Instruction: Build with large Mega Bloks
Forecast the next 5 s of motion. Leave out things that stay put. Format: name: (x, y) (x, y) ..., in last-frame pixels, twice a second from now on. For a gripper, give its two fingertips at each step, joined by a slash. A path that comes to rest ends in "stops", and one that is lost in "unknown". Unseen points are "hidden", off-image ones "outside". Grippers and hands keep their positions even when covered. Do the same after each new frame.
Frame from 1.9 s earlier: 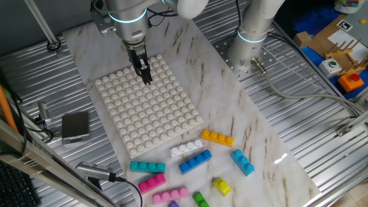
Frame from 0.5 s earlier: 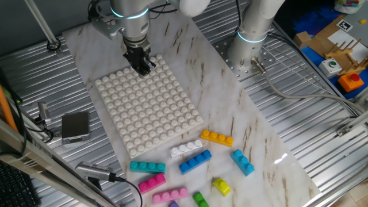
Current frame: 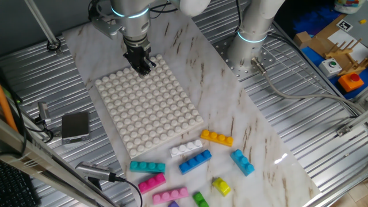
gripper: (142, 77)/(142, 77) (142, 77)/(142, 77) (142, 77)/(142, 77) (142, 77)/(142, 77) (141, 85)/(141, 85) (143, 106)/(143, 106) (147, 119)/(147, 119) (146, 116)/(146, 116) (146, 116)/(146, 116) (146, 126)/(146, 126) (147, 146)/(147, 146)

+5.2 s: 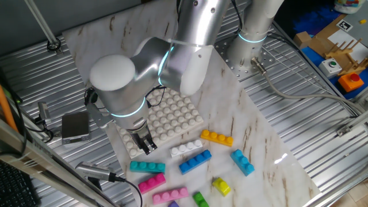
gripper: (147, 149)/(147, 149) (148, 148)/(148, 148) (148, 149)/(148, 149) (147, 154)/(147, 154) (145, 167)/(144, 164) (146, 171)/(143, 160) (146, 173)/(142, 159) (145, 174)/(143, 164) (146, 171)/(144, 165) (146, 167)/(144, 162) (146, 166)/(143, 161)

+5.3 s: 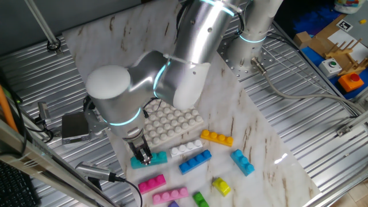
teal four-stud block: (149, 159) (149, 152) (150, 144) (150, 141) (150, 141) (150, 140) (147, 131) (144, 114) (143, 108) stops
gripper: (146, 164)/(143, 158) (147, 153)/(143, 148) (149, 141)/(145, 137) (148, 142)/(144, 138) (148, 142)/(144, 138) (148, 142)/(144, 138) (146, 135)/(141, 131) (142, 116)/(137, 113) (142, 108)/(137, 105) stops

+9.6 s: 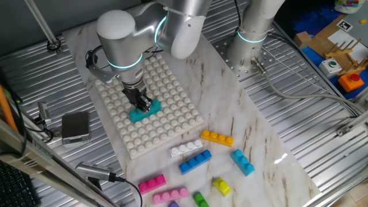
gripper: (143, 112)/(139, 109) (143, 113)/(139, 109) (144, 114)/(139, 110) (143, 114)/(139, 110) (144, 114)/(139, 110) (144, 113)/(139, 110) (144, 113)/(139, 110) (146, 112)/(138, 107) (145, 108)/(140, 104) (145, 105)/(145, 105) (146, 104)/(146, 104)

